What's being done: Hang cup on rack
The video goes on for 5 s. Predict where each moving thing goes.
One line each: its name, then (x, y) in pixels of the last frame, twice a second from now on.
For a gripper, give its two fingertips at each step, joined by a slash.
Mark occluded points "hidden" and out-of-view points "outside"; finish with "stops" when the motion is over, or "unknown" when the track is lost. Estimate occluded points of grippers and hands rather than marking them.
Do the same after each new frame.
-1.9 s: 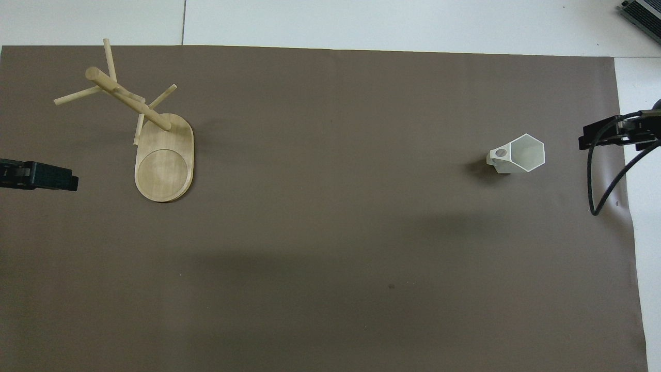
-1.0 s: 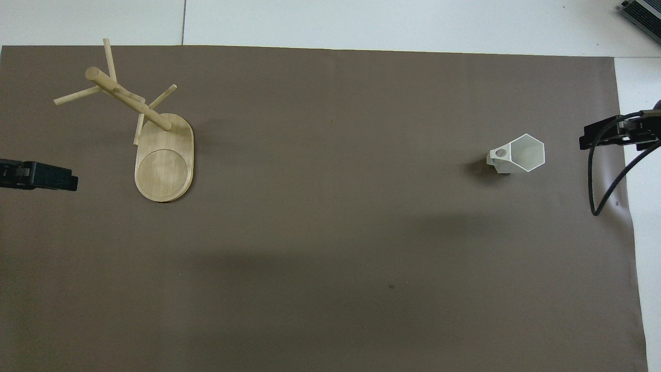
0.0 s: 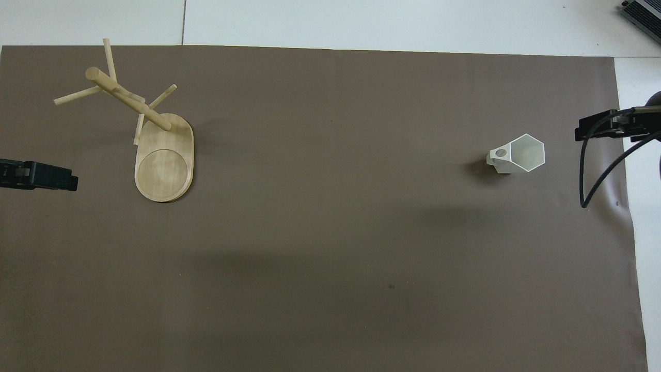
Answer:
robot's right gripper: (633, 136)/(580, 135) (621, 132)/(570, 131) (601, 133)/(554, 132) (581, 145)/(538, 144) (576, 151)/(536, 149) (571, 158)/(532, 156) (569, 161)/(531, 159) (565, 162)/(532, 160) (557, 163)/(537, 161) (548, 160)/(545, 160) (548, 160)/(546, 160)

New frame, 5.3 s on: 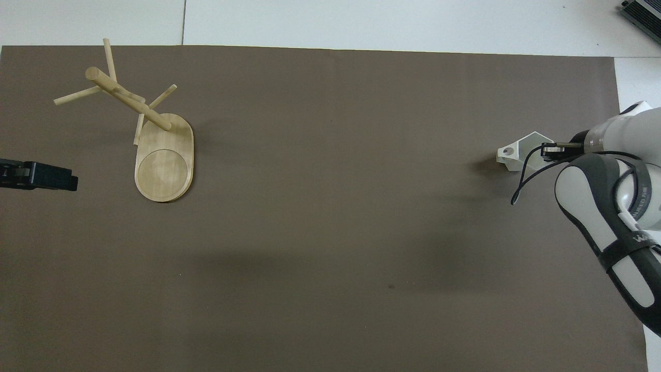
white faceted cup: (527, 152) (535, 145) (544, 140) (553, 140) (562, 144) (565, 153) (546, 157) (502, 156) (430, 154) (373, 159) (322, 164)
robot's left gripper: (70, 182)/(13, 180) (75, 183)/(18, 180) (88, 179)/(31, 185) (142, 186)/(89, 208) (178, 199)/(130, 235) (190, 192)/(159, 245) (193, 170)/(187, 231) (191, 155)/(197, 216) (201, 151)/(211, 210) (240, 153)/(249, 207) (260, 149)/(269, 201)
robot's right gripper: (551, 156)/(549, 156) (560, 148)/(558, 148) (573, 145)/(571, 145) (585, 143)/(583, 143) (597, 147)/(594, 147) (606, 157)/(603, 157) (589, 160)/(586, 159) (536, 160)/(534, 160) (461, 160)/(458, 159) (407, 167)/(404, 166) (357, 175)/(355, 174)

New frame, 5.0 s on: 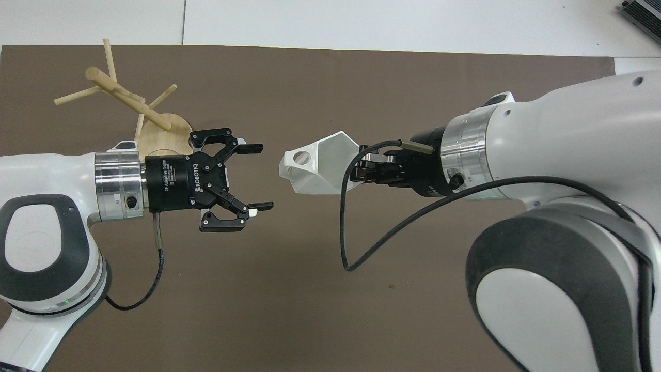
white faceted cup: (323, 164) (301, 162) (299, 163) (297, 163) (296, 163) (296, 164) (300, 170) (300, 172) (284, 172) (252, 164) (217, 152)
robot's left gripper: (259, 148)/(269, 201) (272, 152)/(279, 206) (274, 153)/(281, 207) (274, 148)/(282, 202) (272, 143)/(282, 196) (285, 151)/(291, 193) (285, 150)/(291, 191) (290, 155)/(294, 196) (272, 165)/(278, 202) (232, 165)/(245, 195) (200, 161)/(217, 185)
robot's right gripper: (360, 175)/(357, 174) (336, 175)/(334, 174) (334, 177)/(332, 176) (333, 176)/(330, 176) (331, 177)/(329, 176) (332, 177)/(329, 176) (331, 178)/(329, 178) (349, 183)/(315, 171) (357, 185)/(312, 169) (366, 176)/(322, 160) (419, 144)/(378, 131)

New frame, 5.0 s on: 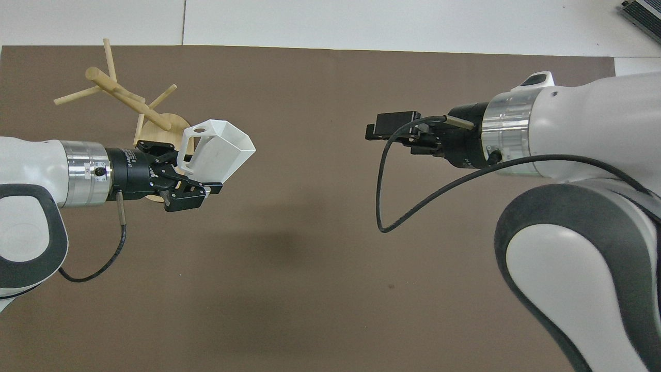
white faceted cup: (218, 152) (210, 146) (193, 130) (189, 126) (175, 120) (172, 117) (168, 112) (167, 110) (163, 108) (159, 106) (155, 105)
robot's left gripper: (201, 161)/(217, 185) (194, 160)/(215, 178) (179, 146)/(203, 161) (176, 144)/(200, 157) (165, 139)/(190, 150) (162, 137)/(189, 146) (158, 131)/(185, 139) (160, 130)/(187, 138) (156, 127)/(183, 133) (152, 126)/(180, 131) (151, 124)/(178, 129)
robot's right gripper: (413, 146)/(372, 133) (507, 114)/(467, 108) (564, 107)/(519, 107) (591, 117)/(542, 121) (607, 133)/(557, 137) (616, 151)/(565, 155) (631, 166)/(578, 166) (639, 171)/(584, 169) (638, 171)/(583, 169) (638, 169)/(583, 168) (648, 171)/(593, 168)

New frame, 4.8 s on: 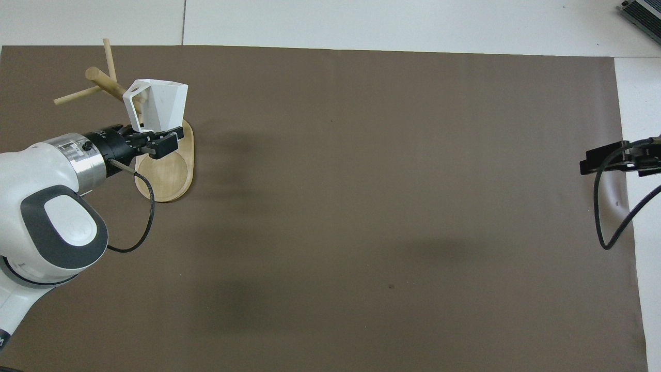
robot's left gripper: (151, 125)/(179, 130) (149, 124)/(176, 128) (142, 123)/(170, 125) (127, 125)/(164, 134) (91, 133)/(131, 150) (46, 142)/(84, 171) (21, 142)/(48, 185) (11, 149)/(26, 201) (32, 154)/(24, 209) (45, 166)/(1, 199) (37, 180)/outside
robot's right gripper: (639, 170)/(585, 168) (653, 173)/(598, 168) stops

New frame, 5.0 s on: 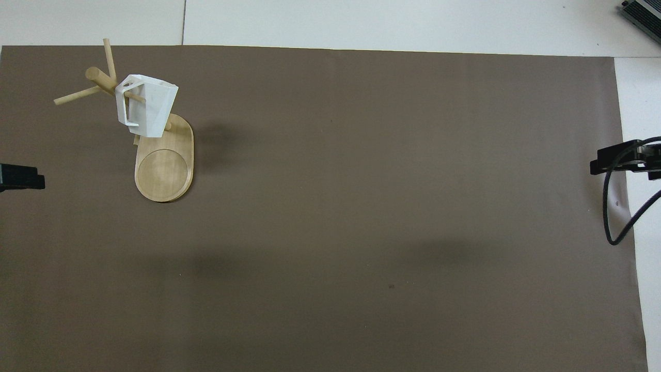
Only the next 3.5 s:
robot's left gripper: (37, 181)/outside (51, 183)/outside (60, 182)/outside (82, 164)/(25, 161) (87, 168)/(29, 168) (86, 173)/(27, 172) (91, 173)/(34, 171) (95, 173)/(38, 171)

